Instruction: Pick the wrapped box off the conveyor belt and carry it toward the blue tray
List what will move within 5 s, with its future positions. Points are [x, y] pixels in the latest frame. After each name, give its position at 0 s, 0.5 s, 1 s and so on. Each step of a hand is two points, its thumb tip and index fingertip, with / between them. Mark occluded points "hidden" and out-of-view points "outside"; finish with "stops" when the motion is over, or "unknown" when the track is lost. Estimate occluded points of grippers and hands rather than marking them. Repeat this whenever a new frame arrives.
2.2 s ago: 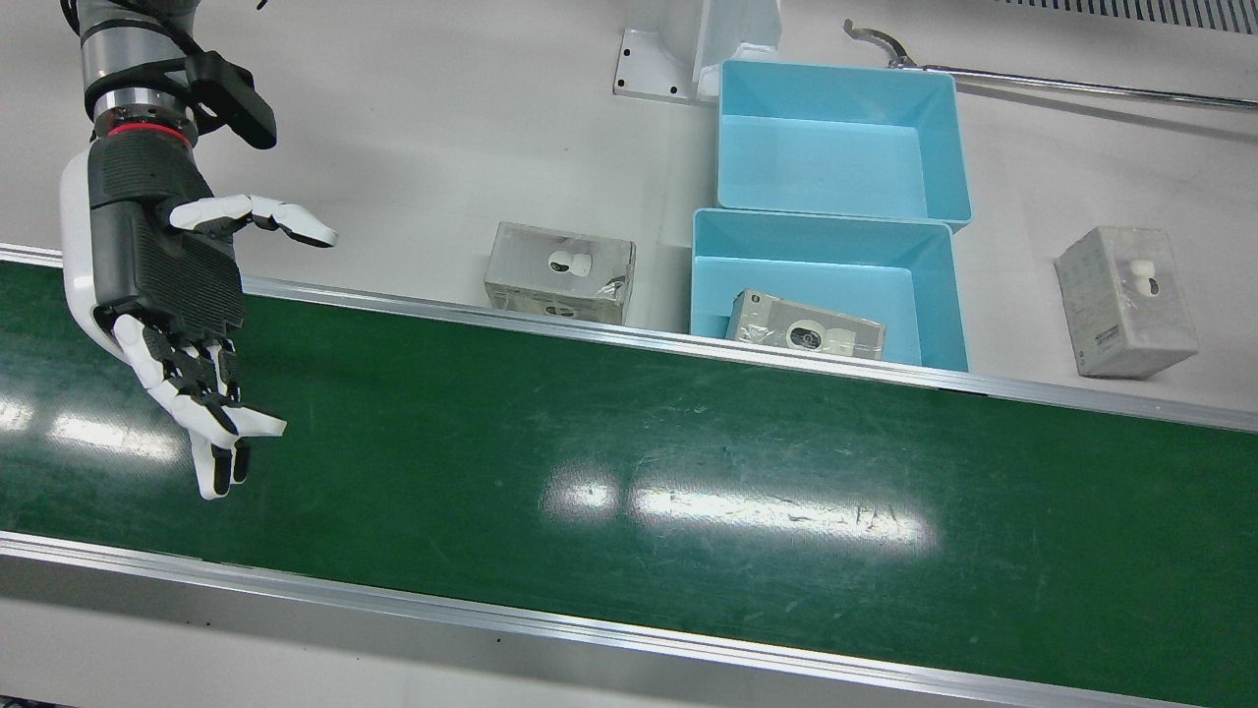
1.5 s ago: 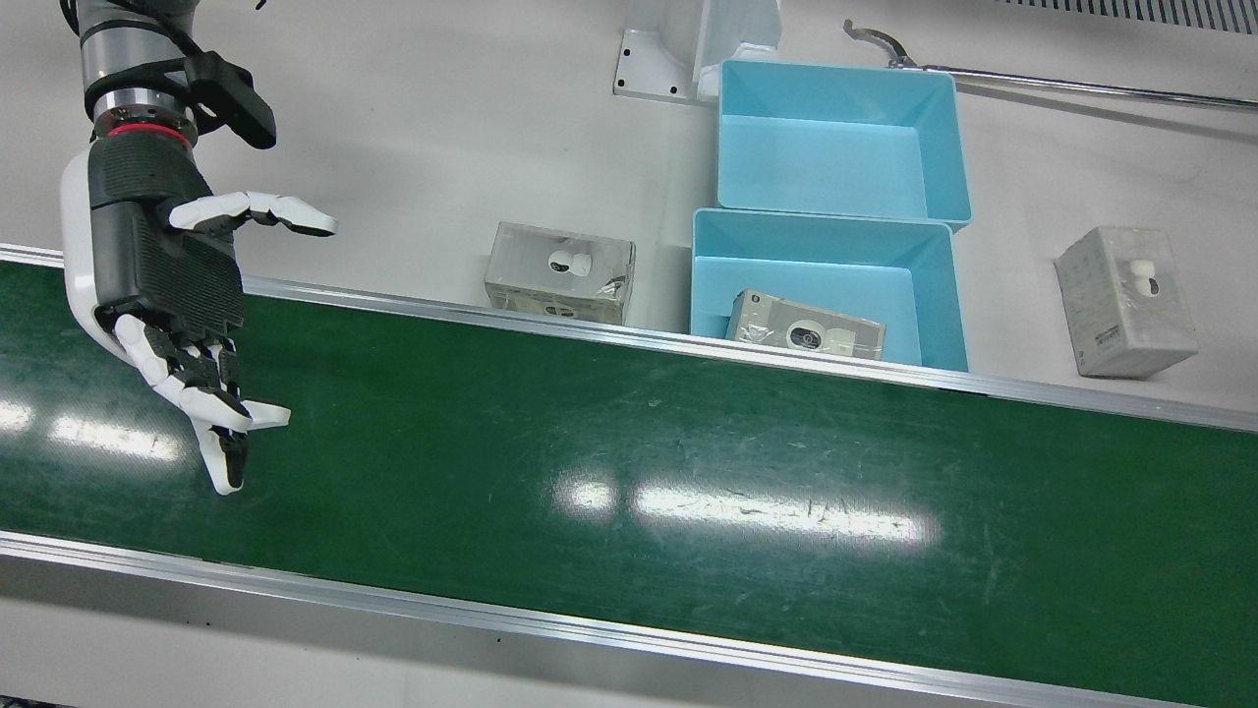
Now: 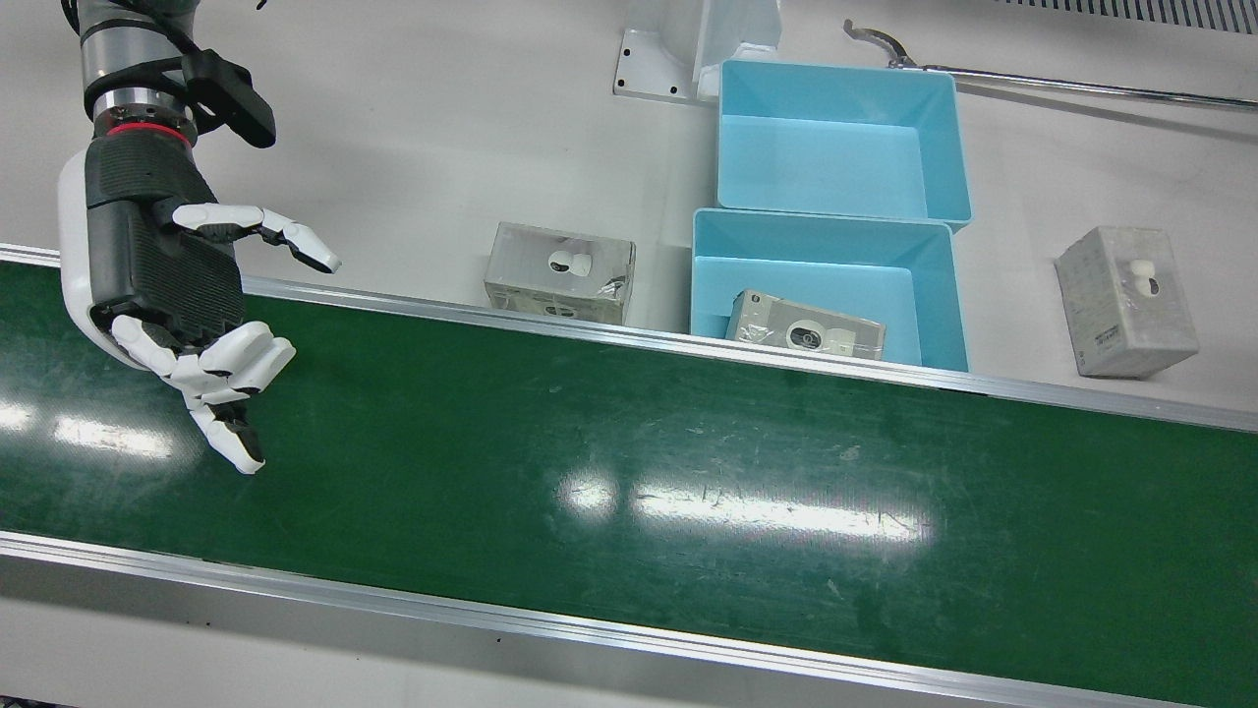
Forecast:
large white plastic-wrapped box: hidden hidden hidden hidden hidden [1250, 567] [1244, 565] [1236, 562] [1217, 554] [1199, 546] [1179, 538]
five-fingered robot hand: [336, 265]/[271, 336] [333, 269]/[266, 325] [334, 265]/[263, 321] [336, 259]/[260, 318] [338, 256]/[258, 317] [332, 258]/[253, 319] [316, 258]/[234, 320] [299, 258]/[215, 320] [280, 258]/[193, 316] [262, 258]/[170, 312] [242, 257]/[145, 308]

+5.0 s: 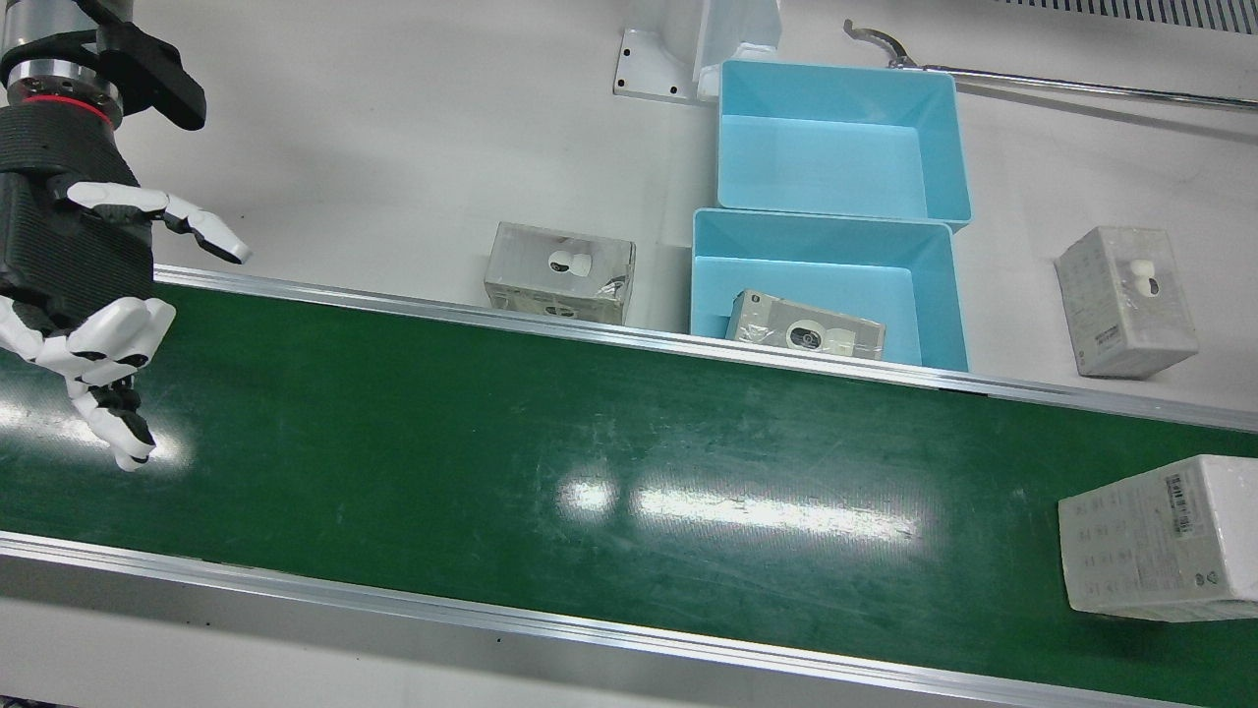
large white plastic-wrapped box: [1181, 539] [1157, 533] [1129, 527] [1091, 521] [1049, 515] [1007, 510] [966, 504] [925, 499] [885, 493] [844, 487] [803, 481]
five-fingered robot hand: [246, 258]/[149, 309] [200, 247]/[92, 295] [181, 256]/[72, 295] [220, 276]/[119, 340] [284, 263]/[180, 423] [348, 251]/[240, 506] [333, 237]/[229, 482] [317, 223]/[218, 452] [335, 214]/[249, 431] [353, 205]/[279, 410] [382, 219]/[317, 418]

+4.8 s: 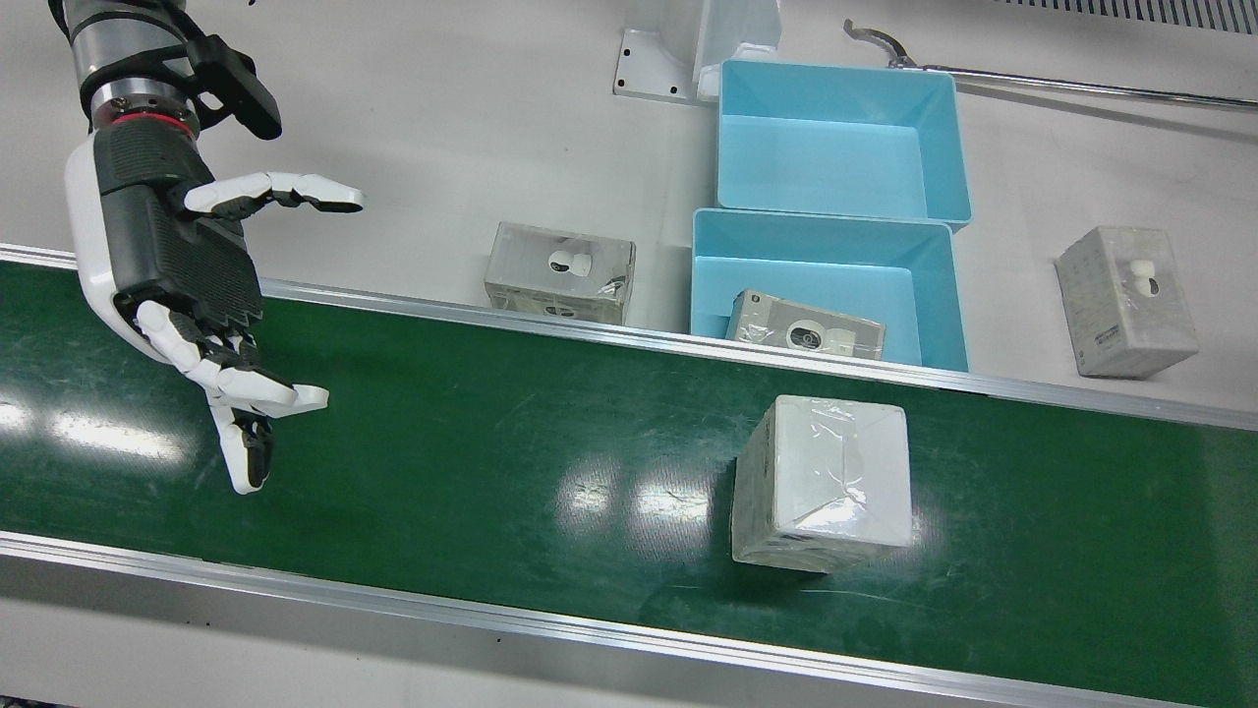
large white plastic-wrapped box: [824, 484] [782, 478] [739, 472] [697, 466] [653, 459] [607, 453] [589, 435] [595, 406] [640, 333] [765, 180] [806, 209]
five-fingered robot hand: [362, 201]/[295, 399] [403, 238]/[340, 438] [445, 274]/[386, 477] [486, 311]/[431, 516] [526, 330]/[479, 517] [557, 349]/[513, 527] [567, 343]/[546, 512] [565, 315]/[589, 469] [601, 245]/[662, 380] [719, 96]/[792, 211] [795, 91]/[858, 235]

